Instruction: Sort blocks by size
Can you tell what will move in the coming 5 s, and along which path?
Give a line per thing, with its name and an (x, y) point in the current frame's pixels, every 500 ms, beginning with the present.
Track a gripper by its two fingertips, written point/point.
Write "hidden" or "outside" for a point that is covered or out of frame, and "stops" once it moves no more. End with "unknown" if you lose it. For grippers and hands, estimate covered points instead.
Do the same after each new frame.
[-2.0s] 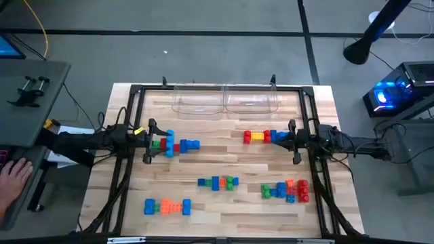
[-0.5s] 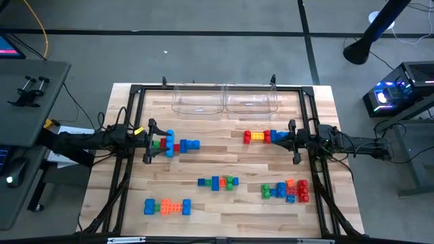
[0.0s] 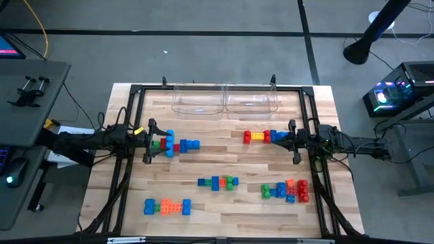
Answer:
robot's right gripper: (273, 142)/(273, 142) (273, 142)/(273, 142) (273, 142)/(273, 142) (273, 142)/(273, 142) (273, 142)/(273, 142) (278, 134)/(278, 134) (289, 106)/(289, 106) (284, 124)/(288, 121) (285, 137)/(289, 128) (283, 136)/(284, 127) (287, 138)/(288, 129)

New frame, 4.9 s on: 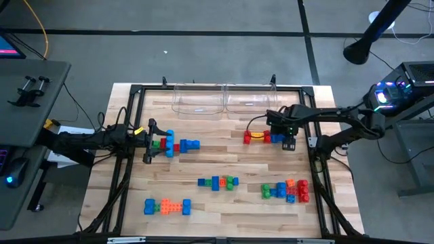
blue stepped block: (284, 136) (284, 136) hidden hidden (261, 98) (269, 102) stops
robot's left gripper: (172, 136)/(170, 149) (172, 136)/(170, 149) (172, 136)/(170, 149) (172, 136)/(170, 149) (172, 136)/(170, 149) (172, 136)/(170, 149) (167, 119)/(165, 126) (168, 117)/(171, 122) (170, 113)/(174, 115) (175, 121)/(179, 126) (148, 141)/(155, 150)
robot's right gripper: (287, 140)/(288, 131) (285, 139)/(286, 130) (286, 138)/(286, 133) (274, 113)/(276, 108) (257, 101)/(264, 94) (250, 95)/(259, 87) (246, 95)/(256, 86) (247, 95)/(256, 85) (249, 97)/(257, 86) (248, 96)/(256, 85) (246, 94)/(255, 84)

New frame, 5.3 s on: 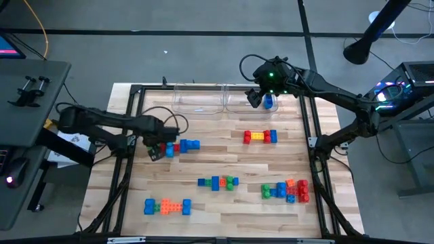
green stepped block: hidden (151, 146) (152, 143) (177, 125) (208, 112) (233, 107) (248, 104) stops
robot's left gripper: (149, 140)/(153, 150) (148, 140)/(151, 150) (153, 145)/(154, 149) (169, 122)/(171, 126) (230, 103)/(232, 105) (240, 94)/(246, 99) (212, 115)/(219, 123) (167, 137)/(179, 137) (165, 135)/(177, 132) stops
robot's right gripper: (245, 93)/(254, 83) (245, 94)/(254, 84) (245, 94)/(254, 84) (245, 95)/(253, 85) (253, 87)/(262, 78) stops

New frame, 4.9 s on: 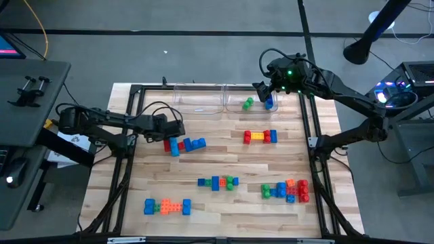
green stepped block: (248, 104) (248, 104) (248, 104) (248, 104) (248, 104) (249, 104) (254, 106) (259, 108) stops
long light blue block: (174, 143) (174, 142) (180, 134) (215, 103) (237, 91) (239, 93) (240, 101) (243, 105) stops
blue stepped block: (199, 144) (199, 144) (202, 143) (202, 143) (202, 143) (202, 143) (202, 143) (202, 143) (202, 143) (207, 136) (221, 118)
robot's left gripper: (167, 135)/(176, 133) (173, 132)/(176, 131) (180, 120)/(183, 120) (218, 86)/(220, 88) (241, 77)/(243, 78) (239, 78)/(244, 80) (237, 96)/(241, 101) (211, 131)/(214, 141) (204, 139)/(207, 148) (216, 139)/(217, 142) (240, 93)/(242, 97)
robot's right gripper: (253, 85)/(263, 75) (253, 85)/(263, 75) (253, 84)/(263, 75) (248, 71)/(258, 63) (247, 65)/(257, 57) (247, 65)/(257, 57) (246, 70)/(256, 61) (248, 76)/(258, 66) (249, 78)/(258, 68) (248, 78)/(258, 69) (247, 74)/(257, 65)

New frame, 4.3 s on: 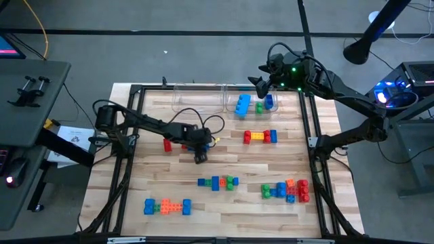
blue stepped block: (202, 143) (215, 125) (228, 107) (235, 100) stops
large blue two-stud block: (149, 207) (149, 207) (149, 207) (149, 207) (149, 207) hidden hidden hidden hidden hidden (215, 128)
robot's left gripper: (204, 144)/(206, 151) (238, 104)/(239, 108) (240, 88)/(246, 96) (221, 129)/(224, 139) (159, 183)/(170, 185) (141, 200)/(152, 202) (142, 201)/(154, 204) (146, 205)/(157, 207) (149, 201)/(153, 202) (160, 162)/(164, 163) (217, 121)/(219, 123)
robot's right gripper: (249, 78)/(258, 69) (247, 75)/(257, 67) (247, 74)/(257, 65) (248, 80)/(257, 70) (246, 86)/(254, 76) (240, 98)/(248, 88) (239, 105)/(246, 95) (239, 106)/(247, 95) (240, 107)/(247, 95) (239, 107)/(246, 96) (237, 101)/(246, 91)

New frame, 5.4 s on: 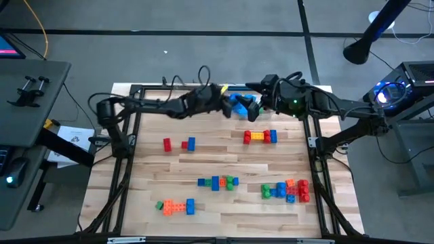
large blue two-stud block: (240, 104) (244, 103) (249, 102) (250, 102) (250, 102) (250, 102) hidden (250, 102) stops
red two-stud block: (247, 137) (247, 137) (247, 137) (247, 137) (247, 137) (237, 134) (228, 132) (224, 131) hidden hidden hidden
robot's left gripper: (236, 98)/(238, 100) (241, 89)/(247, 97) (208, 94)/(213, 101) (193, 106)/(196, 112) (193, 107)/(197, 111) (193, 106)/(197, 111) (192, 107)/(196, 112) stops
robot's right gripper: (236, 96)/(246, 85) (239, 92)/(249, 81) (250, 120)/(263, 116) (239, 134)/(252, 132) (241, 135)/(250, 133) (242, 133)/(246, 132) (241, 104)/(242, 104) (220, 130)/(228, 124) (219, 133)/(229, 126) (220, 136)/(226, 131) (237, 114)/(243, 109)

